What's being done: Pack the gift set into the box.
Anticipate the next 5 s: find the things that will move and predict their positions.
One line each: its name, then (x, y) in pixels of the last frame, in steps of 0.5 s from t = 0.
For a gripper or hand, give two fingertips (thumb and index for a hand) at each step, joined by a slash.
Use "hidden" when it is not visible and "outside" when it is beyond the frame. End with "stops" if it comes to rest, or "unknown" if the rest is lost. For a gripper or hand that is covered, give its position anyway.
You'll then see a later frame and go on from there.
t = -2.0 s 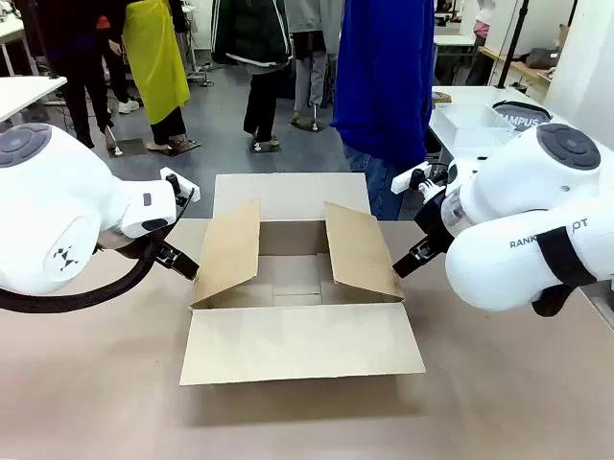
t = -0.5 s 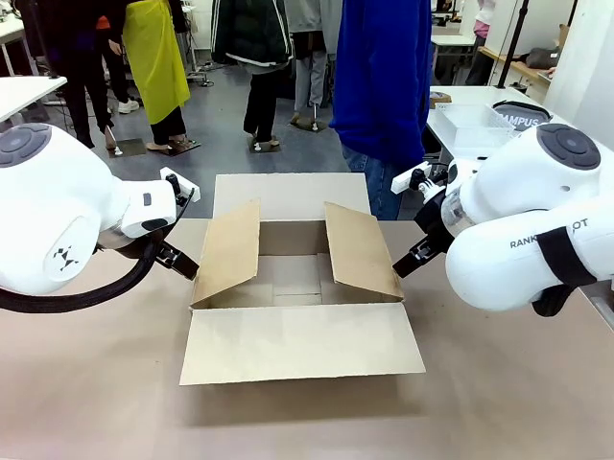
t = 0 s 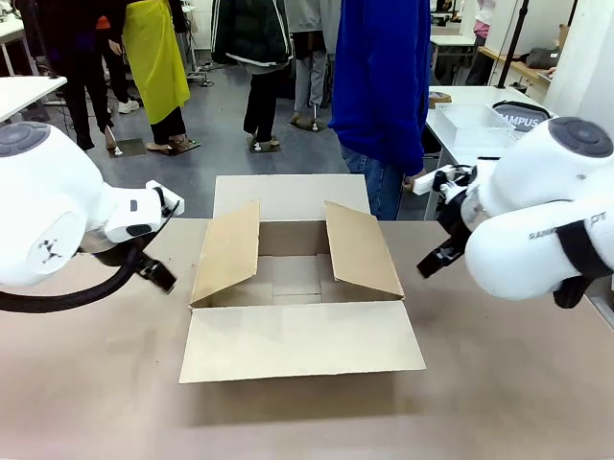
grey zippered pencil case: (522, 117) (522, 117) (522, 117) (522, 117) (522, 117) (519, 110) (497, 95) (477, 118) stops
hand on the left: (422, 183)/(414, 189) (424, 184)/(416, 189) (426, 184)/(417, 190) (425, 185)/(417, 191) (420, 187)/(412, 193) (414, 188)/(406, 195) (419, 186)/(411, 193) (414, 187)/(406, 193) (415, 187)/(407, 193) (409, 189)/(401, 195) outside
hand on the right: outside outside outside (483, 77)/(490, 77) (524, 94)/(540, 87) (520, 103)/(540, 100) (495, 86)/(509, 82) (473, 111)/(486, 110) (479, 102)/(503, 101) (512, 119)/(525, 120) (484, 119)/(496, 119)
robot's left gripper: (168, 290)/(135, 268) (126, 245)/(102, 248) outside outside outside (85, 196)/(62, 219) (87, 198)/(58, 222) (213, 211)/(160, 226) (218, 208)/(165, 222) (268, 210)/(212, 210) (289, 228)/(237, 225)
robot's right gripper: (454, 252)/(421, 272) (500, 237)/(469, 229) outside outside outside (488, 222)/(459, 206) (442, 216)/(408, 207) (377, 258)/(336, 248) (378, 267)/(337, 257) stops

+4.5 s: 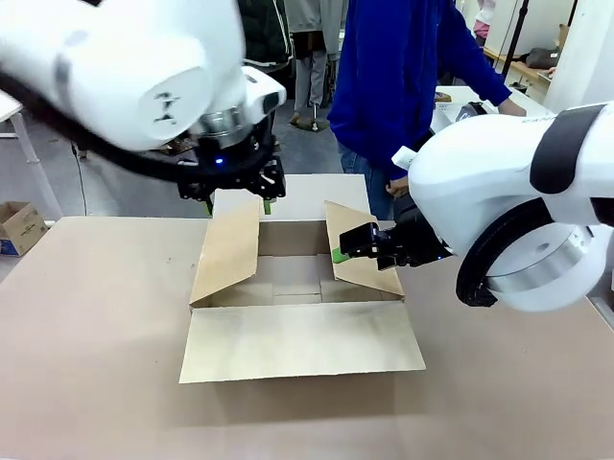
small white case: hidden hidden hidden hidden hidden (538, 122) (493, 117) (465, 120) hidden hidden hidden
hand on the right: (512, 119)/(525, 120) (484, 119)/(496, 119) (457, 119)/(467, 118) (462, 106)/(471, 108) (522, 116)/(541, 116) (532, 113)/(554, 113) (491, 111)/(507, 112) (471, 114)/(485, 116) (467, 118)/(482, 119) (466, 119)/(480, 119) (483, 117)/(494, 117)
robot's left gripper: (268, 210)/(212, 210) (289, 228)/(237, 225) (289, 230)/(238, 227) (275, 241)/(227, 236) (263, 243)/(215, 236) (239, 232)/(188, 225) (216, 209)/(163, 205) (193, 209)/(141, 207) (152, 223)/(105, 232) (150, 249)/(114, 267) (153, 246)/(118, 264)

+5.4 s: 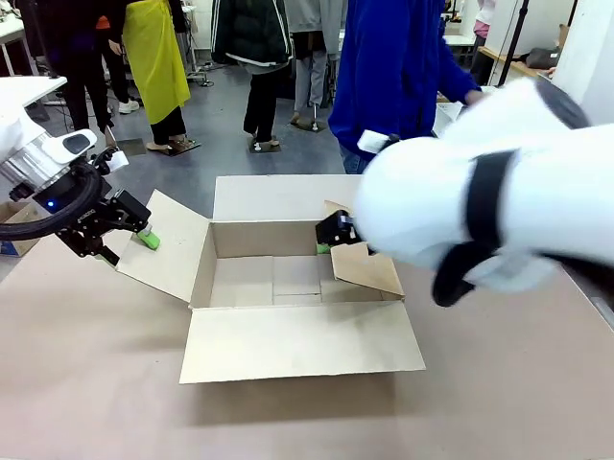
white plastic basket: (475, 126) hidden hidden hidden hidden hidden hidden hidden (431, 112) (412, 121) (385, 127)
grey zippered pencil case: hidden hidden hidden hidden hidden hidden hidden hidden (448, 108) (427, 118) (398, 126)
small white case: hidden hidden hidden hidden hidden hidden hidden hidden (400, 112) (377, 118) (344, 122)
hand on the left: outside outside outside (430, 177)/(421, 184) outside outside outside outside (399, 105)/(397, 123) (369, 104)/(371, 122) (333, 101)/(334, 120)
hand on the right: (476, 107)/(489, 105) outside outside outside outside outside (463, 70)/(460, 80) outside (457, 90)/(460, 101) (447, 96)/(450, 108) (432, 103)/(435, 117)
robot's right gripper: (370, 253)/(324, 248) (378, 190)/(322, 193) (349, 229)/(300, 235) (352, 237)/(306, 245) (364, 235)/(320, 245) (377, 224)/(332, 235) (397, 205)/(350, 214) (434, 210)/(384, 212) (464, 227)/(417, 217) (458, 223)/(410, 217) (460, 223)/(412, 217)

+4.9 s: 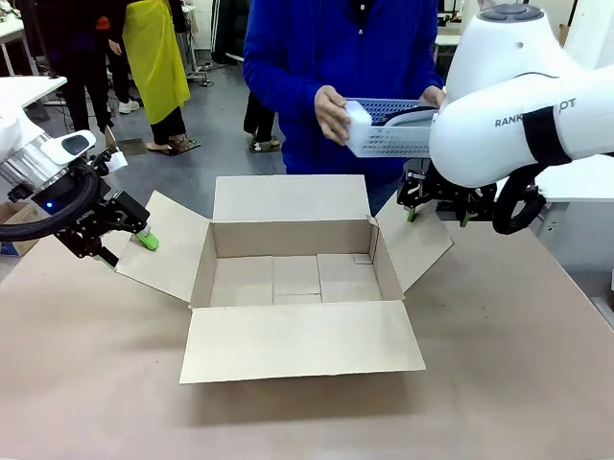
white plastic basket: (396, 127) (340, 126) (294, 177) (294, 214) (295, 251) (296, 273) (296, 273) (296, 273) (296, 273) (296, 273) hidden
grey zippered pencil case: (410, 126) (351, 128) (309, 186) (309, 224) (309, 261) (309, 284) (309, 284) (309, 284) (309, 284) (309, 284) hidden
small white case: (358, 124) (291, 115) (240, 170) (240, 210) (240, 250) (240, 274) (240, 274) (240, 274) (240, 274) hidden hidden
hand on the left: (345, 103)/(349, 121) (284, 93)/(272, 116) (227, 146)/(215, 153) (245, 146)/(239, 154) (262, 147)/(263, 156) (272, 148)/(277, 156) outside outside (213, 190)/(210, 199) (218, 216)/(212, 224) (223, 244)/(214, 257)
hand on the right: (439, 102)/(442, 114) (404, 111)/(408, 128) (367, 158)/(377, 170) (351, 154)/(352, 164) (335, 151)/(326, 158) (333, 159)/(322, 165) (354, 186)/(351, 192) (374, 213)/(379, 218) (371, 202)/(375, 210) (358, 214)/(366, 223) (351, 227)/(364, 232)
robot's left gripper: (151, 248)/(115, 265) (151, 248)/(115, 265) (151, 248)/(115, 265) (151, 248)/(115, 265) (151, 248)/(115, 265) (150, 247)/(116, 265) outside/(12, 245) outside/(24, 245) outside/(13, 245) stops
robot's right gripper: (460, 223)/(412, 217) (460, 223)/(412, 217) (460, 223)/(412, 217) (460, 223)/(412, 217) (460, 223)/(412, 217) (459, 223)/(410, 217) (515, 199)/(485, 164) (550, 244)/(547, 193) (555, 230)/(549, 180) stops

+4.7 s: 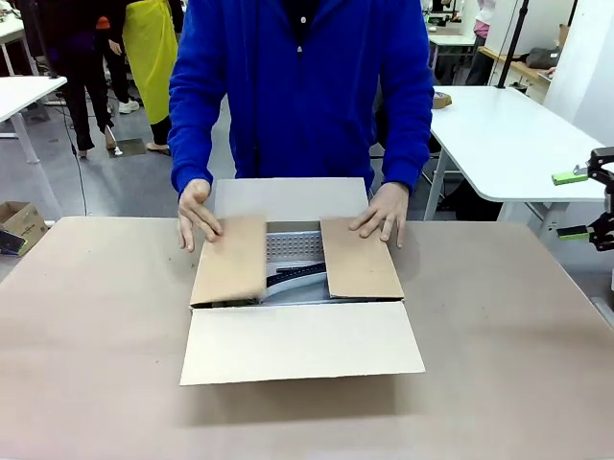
cardboard box: (298, 281) (298, 281) (298, 281) (299, 283) (310, 288) (294, 286) stops
hand on the left: (222, 233)/(213, 241) (223, 251)/(214, 268) (225, 268)/(216, 296) (229, 273)/(217, 306) (245, 227)/(216, 245) (257, 217)/(228, 229) (257, 216)/(226, 235) stops
hand on the right: (350, 227)/(362, 236) (352, 227)/(365, 230) (354, 226)/(368, 224) (360, 235)/(375, 229) (383, 279)/(401, 279) (347, 283)/(371, 314) (330, 218)/(354, 237) stops
robot's left gripper: outside/(16, 247) outside/(16, 247) outside/(16, 247) outside/(16, 247) outside/(16, 247) outside/(16, 247) outside/(16, 247) outside/(32, 240) (161, 255)/(202, 238) (171, 254)/(209, 236) (233, 227)/(254, 204)
robot's right gripper: (556, 232)/(550, 181) (556, 232)/(550, 181) (556, 232)/(551, 181) (556, 232)/(551, 181) (556, 232)/(551, 181) (556, 232)/(551, 181) (556, 232)/(551, 181) (537, 229)/(529, 183) (350, 271)/(333, 257) (351, 262)/(339, 258) (320, 215)/(326, 230)

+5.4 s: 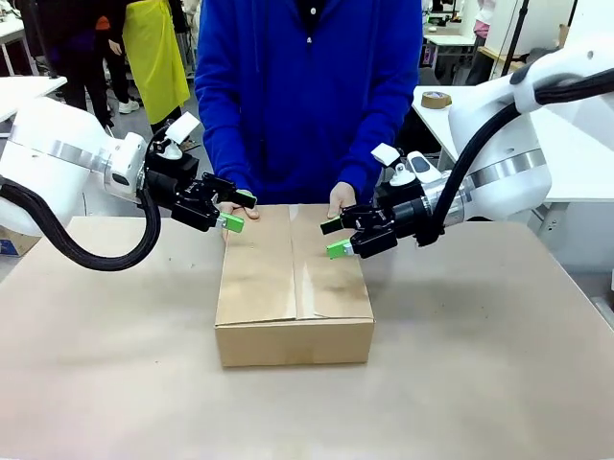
brown tape roll: (436, 100) (436, 100) (436, 100) (436, 100) (436, 100) (436, 100) (436, 100) (436, 100) (432, 99) (374, 120) (323, 134)
hand on the left: (257, 217)/(226, 240) (257, 217)/(227, 237) (257, 217)/(227, 237) (257, 217)/(227, 237) (262, 206)/(253, 216) (266, 198)/(272, 201) outside (356, 191)/(348, 198) (392, 131)/(388, 146) (359, 102)/(362, 114) (291, 71)/(291, 63)
hand on the right: (332, 217)/(352, 234) (332, 217)/(352, 234) (332, 217)/(352, 234) (332, 217)/(352, 234) (331, 207)/(344, 216) (330, 199)/(339, 202) outside (418, 100)/(431, 94) (424, 96)/(445, 88) (372, 102)/(388, 111) (330, 108)/(328, 131)
robot's left gripper: (243, 227)/(256, 203) (252, 243)/(262, 211) (252, 269)/(258, 235) stops
robot's right gripper: (322, 232)/(328, 250) (320, 219)/(326, 250) (315, 234)/(320, 260) stops

